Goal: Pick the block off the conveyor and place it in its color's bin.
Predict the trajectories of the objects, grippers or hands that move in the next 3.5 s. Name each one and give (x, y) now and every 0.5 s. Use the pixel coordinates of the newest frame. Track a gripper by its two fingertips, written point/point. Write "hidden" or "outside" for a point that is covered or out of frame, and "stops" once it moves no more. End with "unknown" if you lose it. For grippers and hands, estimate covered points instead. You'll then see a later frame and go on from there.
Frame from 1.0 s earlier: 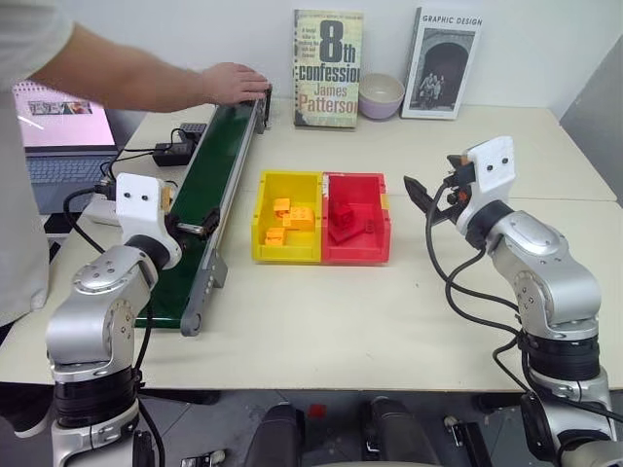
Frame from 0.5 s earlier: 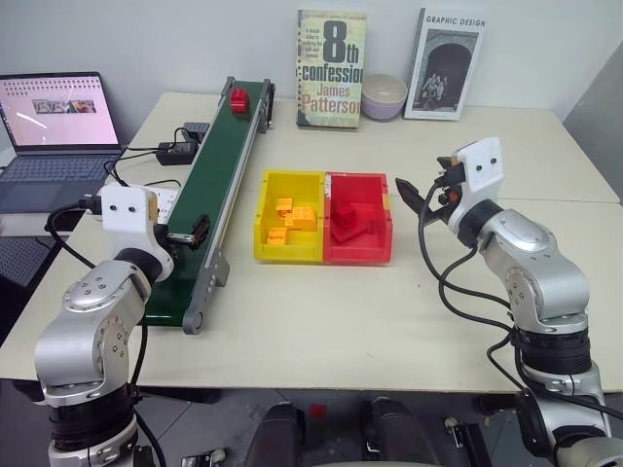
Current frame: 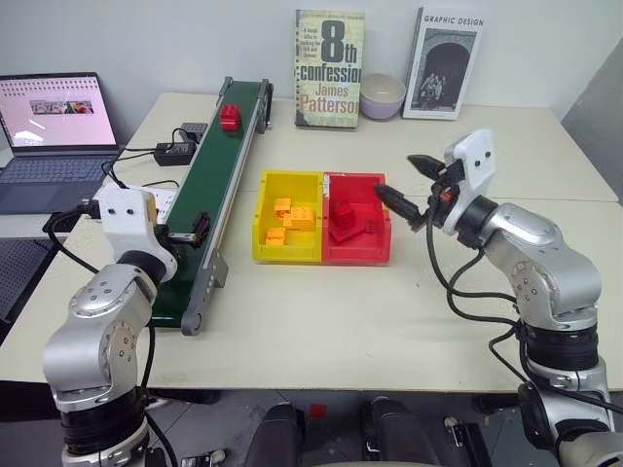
red toy block: (230, 118) (220, 141) (211, 164) (201, 190) (187, 216) (162, 223) (311, 180) (345, 216)
left gripper: (204, 213)/(154, 210) (210, 209)/(161, 207) (216, 206)/(168, 204) (218, 205)/(173, 204) (204, 211)/(171, 211) (180, 213)/(148, 213) (336, 177)/(319, 164) (379, 213)/(366, 185)
right gripper: (374, 186)/(407, 157) (357, 199)/(384, 163) (340, 213)/(361, 169) (329, 224)/(347, 175) (328, 222)/(348, 174) (325, 210)/(344, 162) (384, 211)/(419, 174) (400, 218)/(445, 191)

